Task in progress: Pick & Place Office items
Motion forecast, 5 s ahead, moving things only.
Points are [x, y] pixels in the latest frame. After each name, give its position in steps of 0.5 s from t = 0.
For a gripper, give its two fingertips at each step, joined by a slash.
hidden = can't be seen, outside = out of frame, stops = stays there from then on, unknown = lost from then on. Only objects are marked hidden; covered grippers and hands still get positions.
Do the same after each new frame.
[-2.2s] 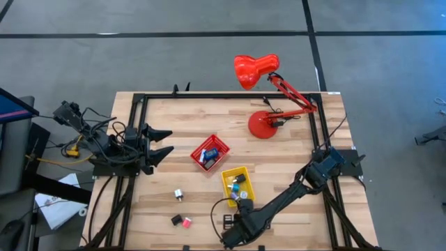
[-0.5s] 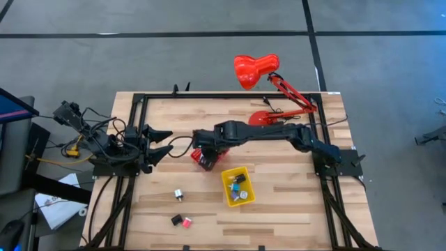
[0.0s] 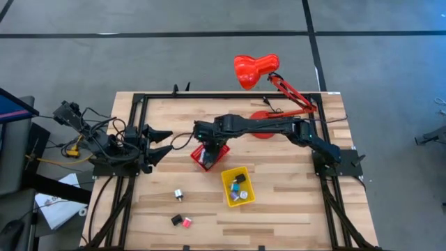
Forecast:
robot's left gripper: [173, 132]/[173, 146] [172, 130]/[173, 143] [172, 131]/[173, 143] [174, 135]/[176, 147] [179, 141]/[182, 155] [186, 179]/[187, 192] [175, 190]/[169, 205] [183, 176]/[173, 188] [185, 189]/[173, 198] [185, 188]/[175, 195] [179, 196]/[174, 199]
robot's right gripper: [211, 150]/[213, 145] [211, 156]/[213, 149] [210, 156]/[212, 145] [208, 147]/[209, 133] [214, 162]/[213, 147] [250, 153]/[250, 139] [265, 154]/[264, 140] [262, 150]/[261, 137] stops

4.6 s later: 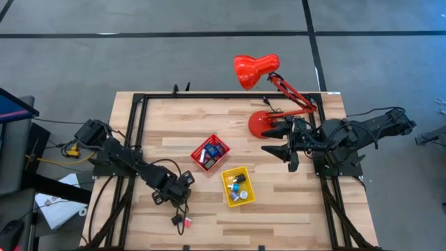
white and black adapter: hidden hidden [217, 176] hidden hidden hidden [231, 178] stops
robot's left gripper: [184, 188]/[175, 194] [179, 196]/[174, 199] [201, 178]/[198, 184] [231, 173]/[230, 179] [231, 178]/[230, 184] [232, 174]/[232, 183] [215, 171]/[215, 184] [189, 198]/[191, 209] [174, 216]/[180, 226] stops

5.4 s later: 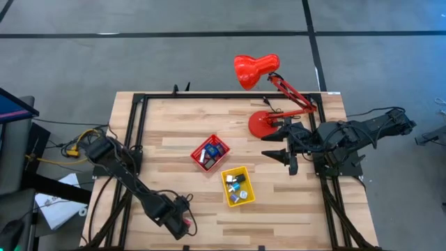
black adapter: hidden hidden [220, 172] hidden hidden hidden hidden [233, 183] stops
robot's left gripper: [173, 218]/[177, 223] [180, 212]/[183, 217] [215, 176]/[217, 182] [231, 173]/[233, 179] [233, 179]/[235, 184] [234, 177]/[237, 184] [233, 180]/[236, 188] [210, 169]/[213, 179] [189, 195]/[194, 201] [183, 219]/[191, 224] [183, 219]/[191, 223]

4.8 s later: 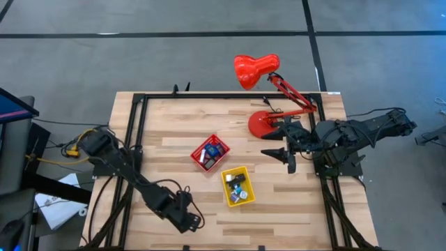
small pink item: hidden hidden hidden hidden hidden [220, 174] hidden hidden [238, 194] stops
robot's left gripper: [182, 220]/[191, 224] [182, 218]/[190, 223] [181, 219]/[188, 223] [185, 219]/[190, 222] [210, 184]/[213, 187] [231, 175]/[234, 179] [238, 183]/[241, 187] [239, 183]/[243, 190] [242, 177]/[245, 187] [221, 144]/[222, 156] [198, 120]/[198, 130]
robot's right gripper: [261, 151]/[261, 138] [261, 151]/[261, 138] [261, 151]/[261, 138] [261, 151]/[261, 138] [261, 150]/[261, 138] [260, 147]/[260, 135] [260, 145]/[260, 133] [260, 145]/[260, 133] [260, 145]/[260, 133] [278, 135]/[276, 122] [298, 129]/[297, 116]

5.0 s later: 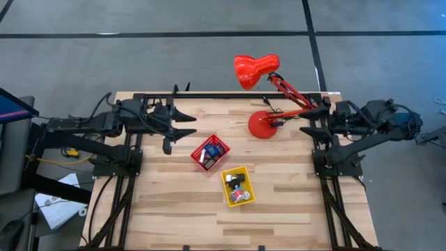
robot's left gripper: [198, 120]/[198, 130] [184, 126]/[184, 131] [181, 138]/[181, 138] [179, 144]/[179, 144] [180, 151]/[180, 151] [181, 155]/[181, 155] [181, 154]/[181, 155] [180, 154]/[180, 154] [175, 150]/[175, 150] [171, 147]/[171, 147] [172, 147]/[172, 148]
robot's right gripper: [298, 129]/[297, 116] [306, 128]/[306, 120] [299, 134]/[299, 134] [287, 147]/[287, 147] [281, 151]/[281, 151] stops

